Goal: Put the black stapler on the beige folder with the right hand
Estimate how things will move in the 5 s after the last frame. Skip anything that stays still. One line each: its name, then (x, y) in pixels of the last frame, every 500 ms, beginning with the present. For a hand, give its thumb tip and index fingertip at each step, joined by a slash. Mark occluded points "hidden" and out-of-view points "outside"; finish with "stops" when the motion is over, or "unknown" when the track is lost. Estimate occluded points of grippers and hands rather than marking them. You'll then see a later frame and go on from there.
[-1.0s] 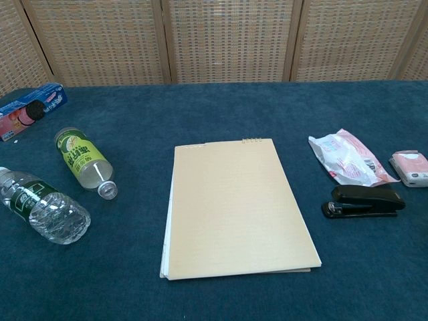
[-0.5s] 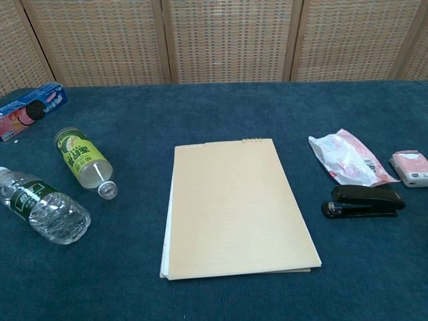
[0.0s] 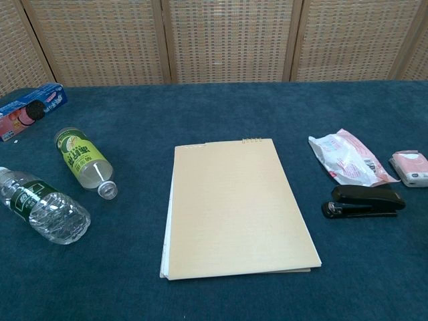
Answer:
black stapler: (363, 201) (363, 201) (363, 201) (363, 201) (363, 201) (358, 195) (326, 171) (259, 162) (225, 181) (225, 206) (225, 206)
right robot hand: outside (411, 177)/(381, 113) (363, 195)/(344, 157) (349, 199)/(332, 175) (356, 205)/(336, 182) (355, 202)/(345, 183) (329, 178)/(323, 156) (264, 168)/(255, 144) (233, 185)/(217, 152) (262, 200)/(224, 123) (336, 179)/(299, 99)

